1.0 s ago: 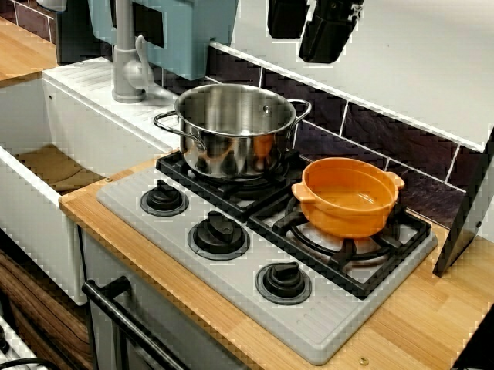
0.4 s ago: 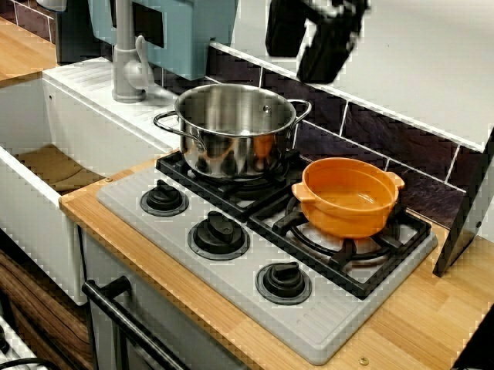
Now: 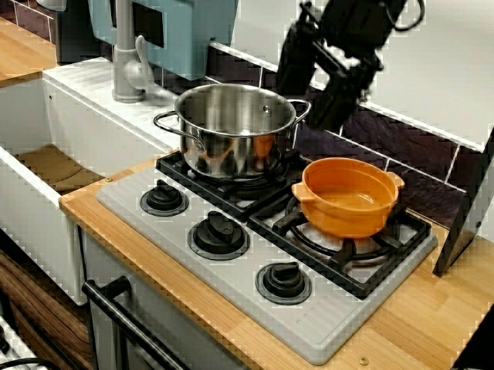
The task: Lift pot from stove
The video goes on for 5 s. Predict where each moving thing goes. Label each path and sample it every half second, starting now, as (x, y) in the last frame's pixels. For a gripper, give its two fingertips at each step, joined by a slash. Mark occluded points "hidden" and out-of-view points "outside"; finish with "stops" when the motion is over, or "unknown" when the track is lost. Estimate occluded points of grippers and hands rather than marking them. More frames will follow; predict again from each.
orange ceramic pot: (348, 197) (348, 197) (348, 197) (348, 197) (348, 197) (351, 203) (356, 214) (359, 209) (357, 173) (362, 133) (366, 92)
black robot gripper: (290, 92)/(323, 128) (291, 120)/(324, 154) (298, 133)/(331, 161) (306, 147)/(339, 172) (311, 157)/(342, 182) (313, 173)/(336, 193) (316, 196)/(328, 207) (318, 190)/(329, 201) (316, 157)/(327, 169) (319, 117)/(332, 129) (322, 76)/(336, 87)

